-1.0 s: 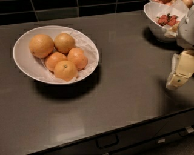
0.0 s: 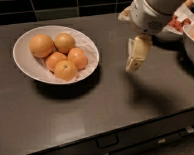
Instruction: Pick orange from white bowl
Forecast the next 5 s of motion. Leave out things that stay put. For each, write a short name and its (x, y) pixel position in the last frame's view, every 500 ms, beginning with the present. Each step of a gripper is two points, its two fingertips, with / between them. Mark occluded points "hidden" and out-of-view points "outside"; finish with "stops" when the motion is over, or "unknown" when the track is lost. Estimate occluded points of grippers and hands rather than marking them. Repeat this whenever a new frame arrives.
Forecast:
robot gripper: (130, 71)/(119, 18) (123, 68)/(113, 15) (104, 61)/(95, 8) (81, 58)/(71, 8) (71, 58)/(59, 8) (63, 58)/(50, 9) (55, 58)/(41, 11) (49, 58)/(34, 14) (48, 59)/(33, 16) (48, 60)/(34, 21) (47, 61)/(35, 25)

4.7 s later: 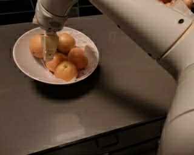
large orange: (42, 46) (42, 46) (42, 46) (42, 46) (42, 46) (41, 46) (41, 46) (41, 45) (41, 46) (41, 45) (39, 39)
robot gripper: (48, 61)/(35, 22) (47, 62)/(35, 26) (46, 61)/(35, 28) (46, 60)/(35, 30) (46, 60)/(36, 32) (45, 60)/(37, 33) (45, 59)/(37, 34) (44, 58)/(37, 35) (43, 58)/(37, 35) (44, 57)/(37, 34) (44, 52)/(34, 26)

